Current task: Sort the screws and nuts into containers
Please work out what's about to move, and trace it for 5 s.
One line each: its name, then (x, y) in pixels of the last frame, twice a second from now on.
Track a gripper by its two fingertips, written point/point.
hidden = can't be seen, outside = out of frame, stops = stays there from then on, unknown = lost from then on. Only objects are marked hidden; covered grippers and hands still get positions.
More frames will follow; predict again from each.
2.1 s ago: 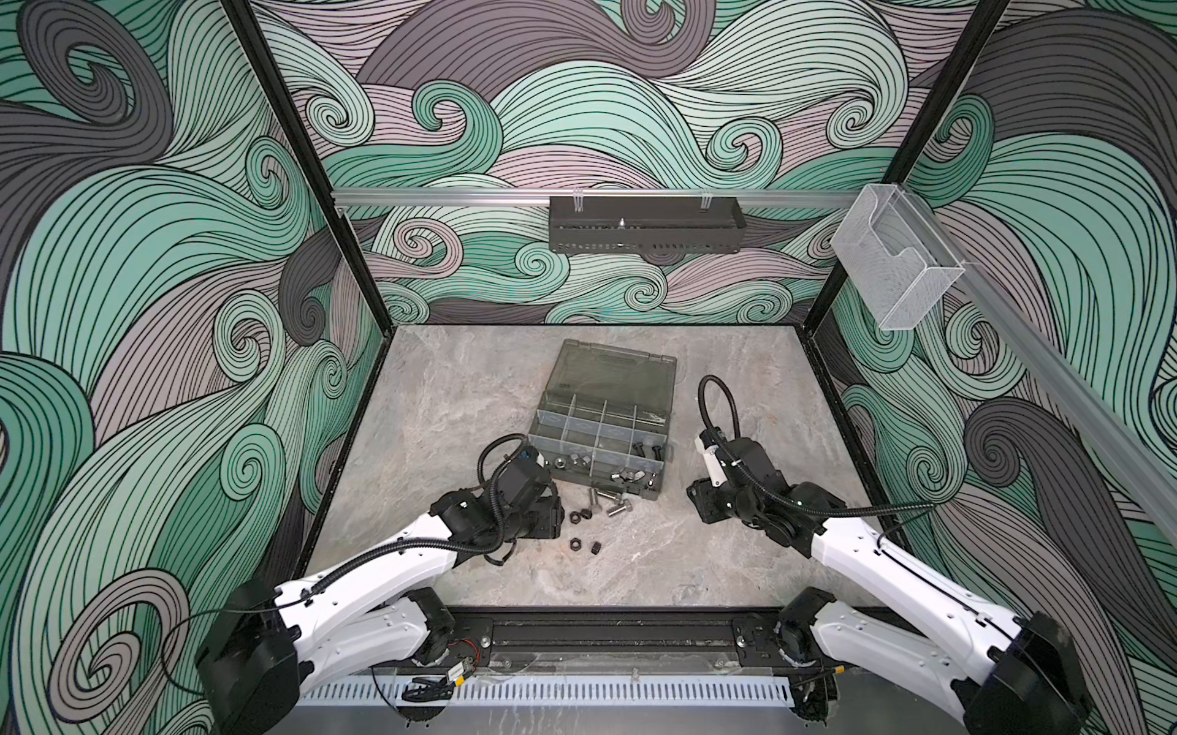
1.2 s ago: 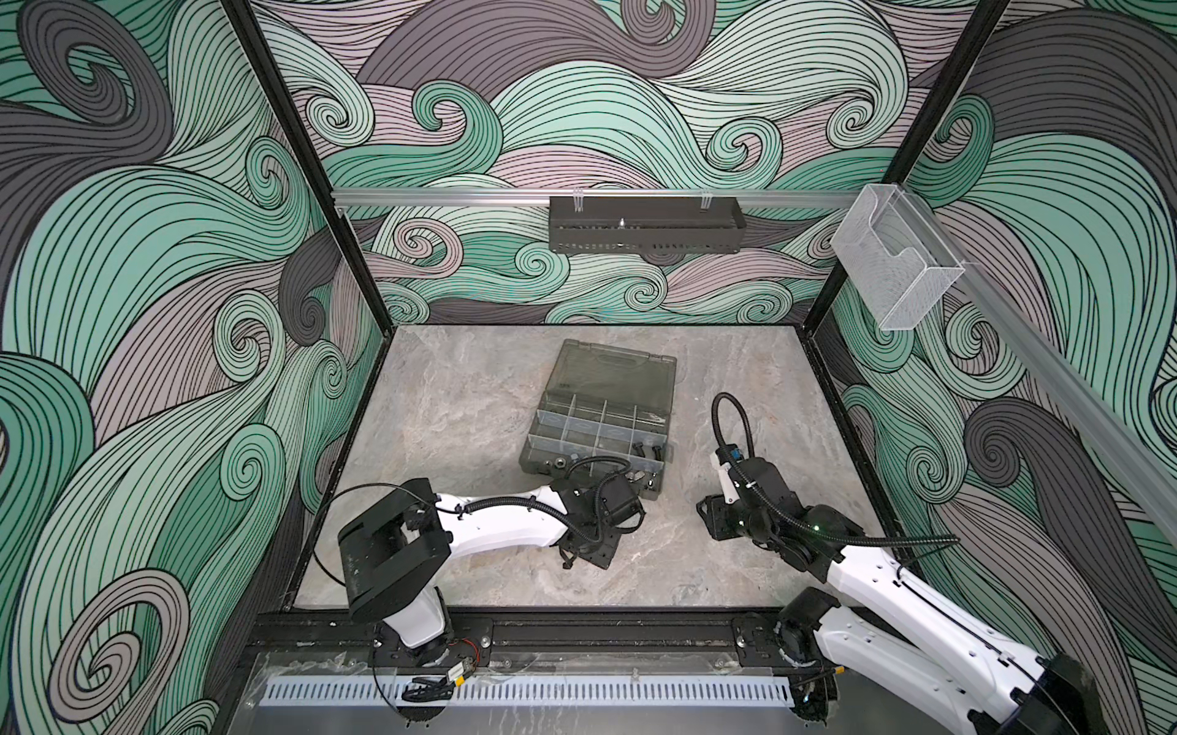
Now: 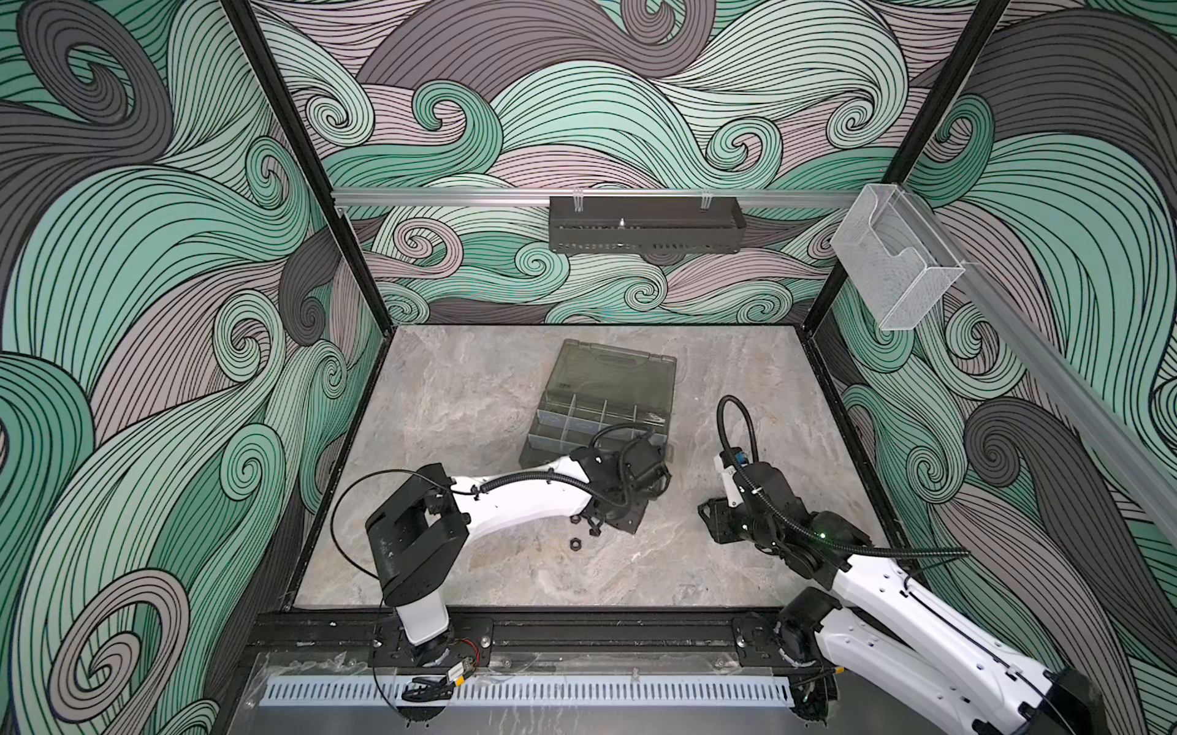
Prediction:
robot's left gripper: (619, 511)/(624, 513) (616, 428)/(621, 429) (609, 435)/(627, 440) (610, 433)/(629, 438) (591, 439)/(611, 444) (549, 509)/(571, 515) (564, 538)/(587, 545) (566, 541)/(586, 548) (573, 544)/(585, 548) (584, 522)/(594, 526) (608, 444)/(617, 447)

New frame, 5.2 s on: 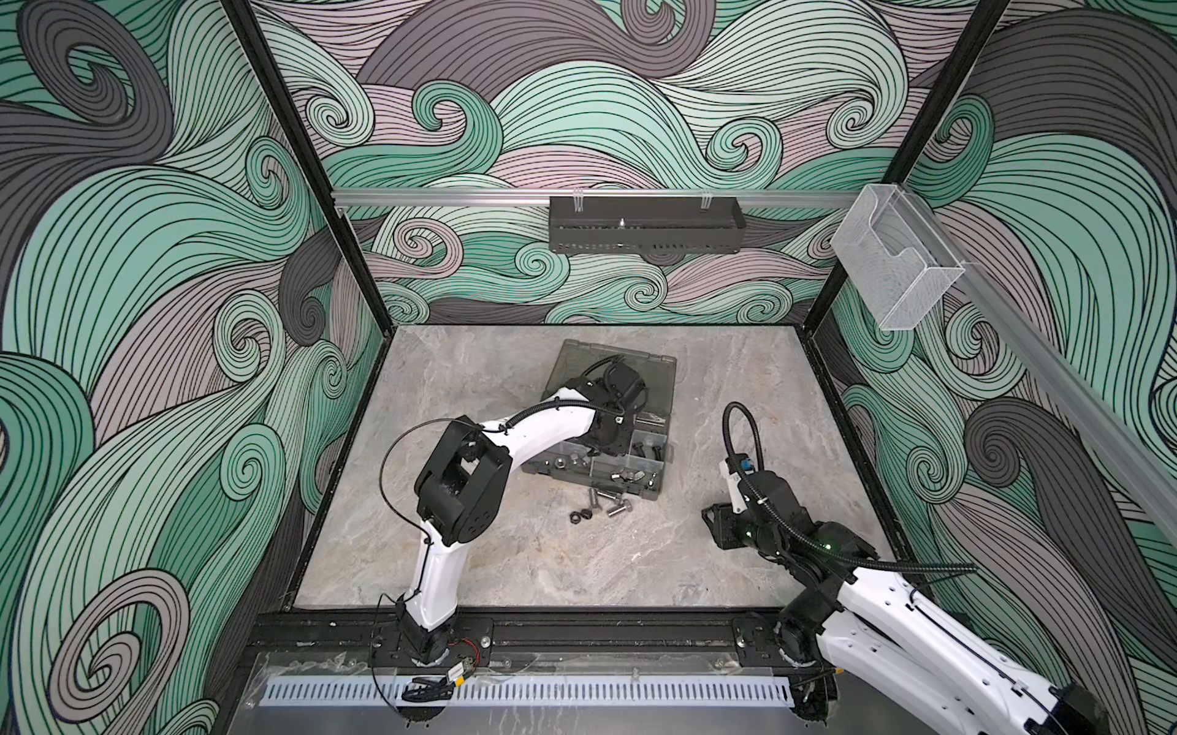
robot's left gripper: (606, 444)/(616, 447) (603, 440)/(621, 445) (601, 443)/(621, 449) (582, 455)/(604, 461) (550, 498)/(573, 503) (556, 511)/(580, 516) (558, 518)/(581, 524) (566, 515)/(582, 519) (570, 515)/(580, 517) (572, 507)/(582, 510) (606, 438)/(616, 441)

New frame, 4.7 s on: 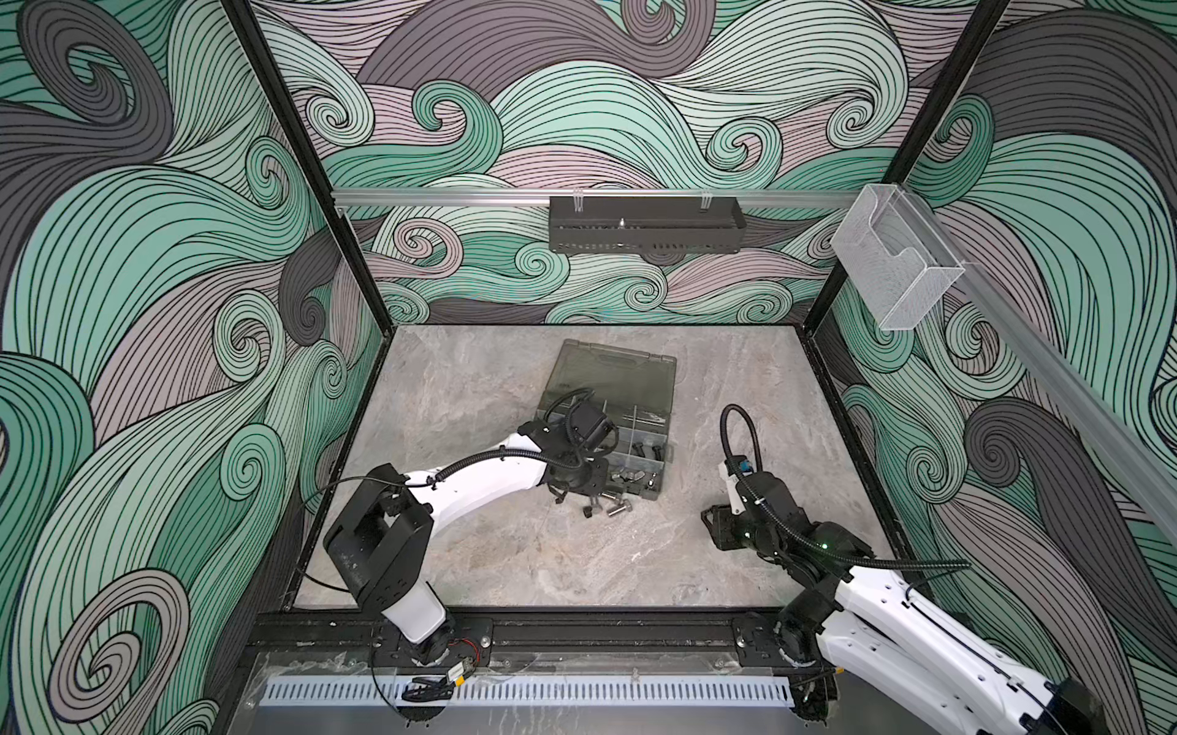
robot's left gripper: (586, 481)/(596, 484) (608, 434)/(618, 436) (605, 438)/(622, 442) (604, 438)/(621, 442) (599, 442)/(617, 445) (582, 458)/(601, 460) (557, 497)/(577, 499) (564, 517)/(586, 520) (575, 513)/(594, 515) stops

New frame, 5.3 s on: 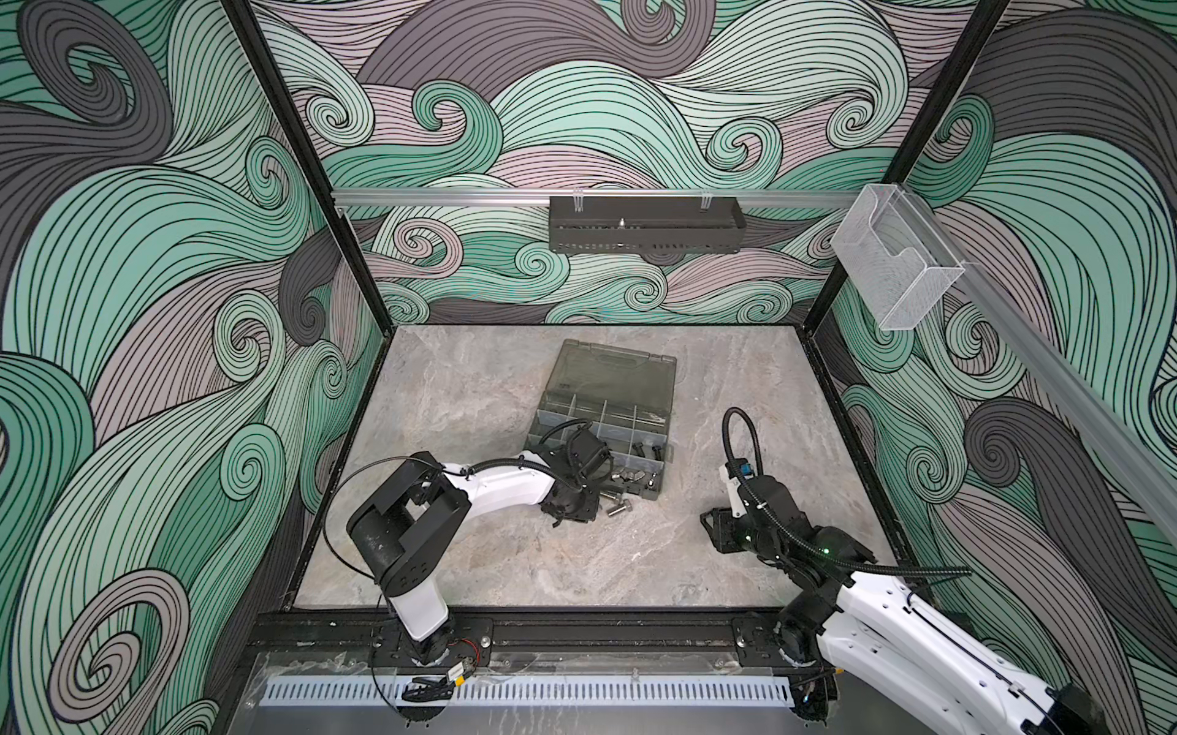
robot's left gripper: (576, 512)/(587, 514) (580, 511)/(584, 512) (609, 442)/(614, 443) (606, 442)/(615, 444) (606, 439)/(620, 442) (599, 433)/(614, 436) (576, 459)/(594, 461) (567, 489)/(589, 489) (579, 504)/(601, 506) (583, 510)/(605, 511) (587, 510)/(605, 511)

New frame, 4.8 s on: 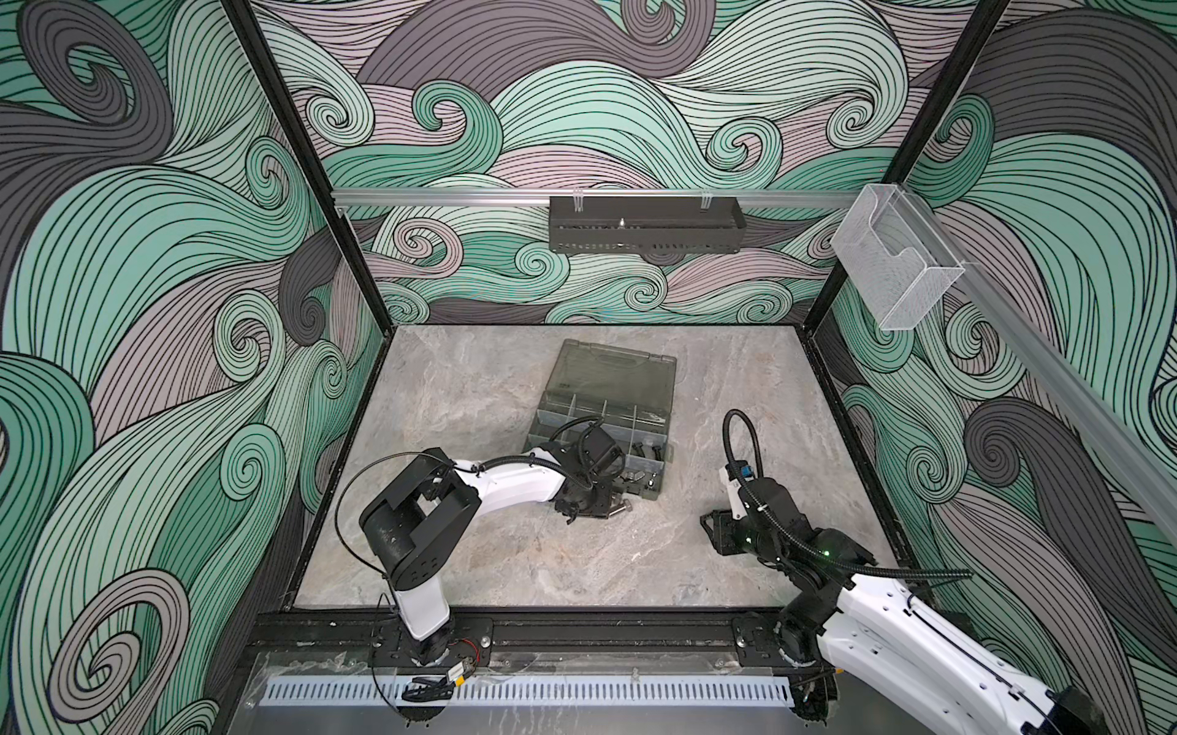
robot's left gripper: (586, 509)/(607, 510) (589, 510)/(603, 510) (581, 515)/(592, 516) (576, 502)/(587, 503) (579, 439)/(589, 440) (575, 435)/(590, 435) (573, 433)/(590, 434) (563, 453)/(581, 454) (575, 487)/(593, 491) (595, 511)/(612, 521) (608, 505)/(624, 516)

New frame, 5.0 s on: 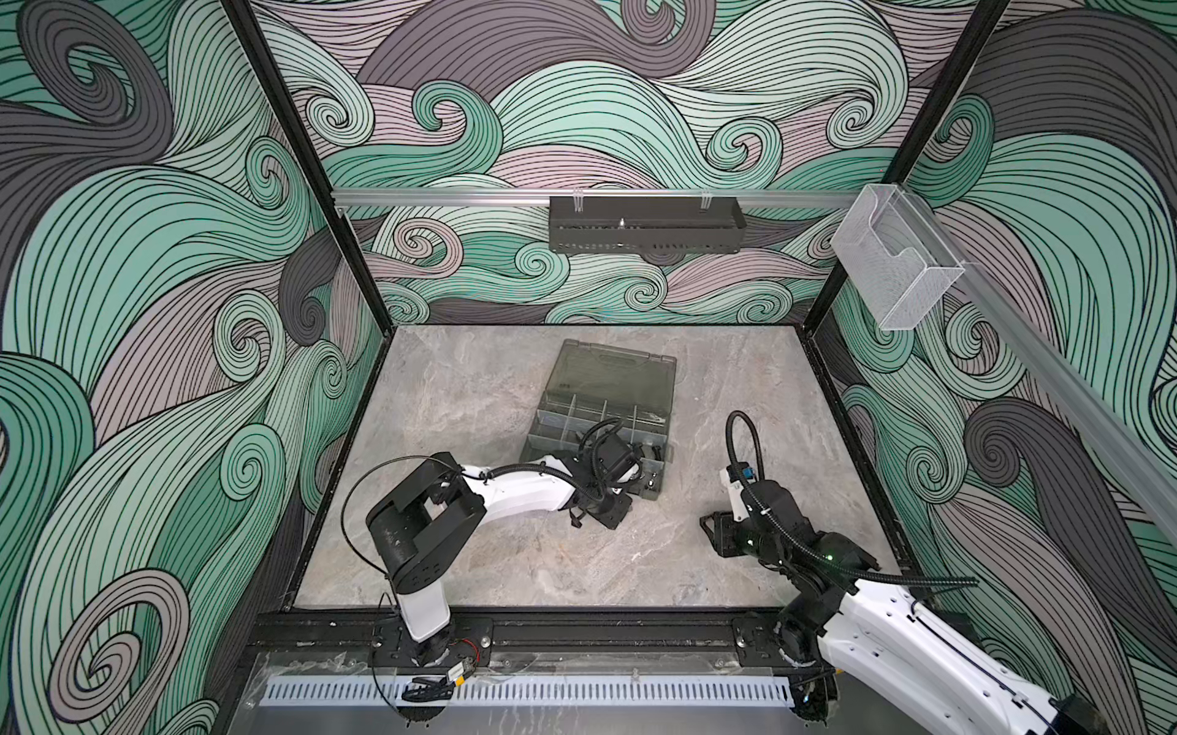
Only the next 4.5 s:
robot's left gripper: (608, 505)/(623, 516) (611, 509)/(622, 517) (621, 519)/(625, 523) (626, 522)/(631, 526) (608, 485)/(613, 488) (579, 432)/(584, 433) (582, 433)/(587, 435) (578, 433)/(591, 436) stops

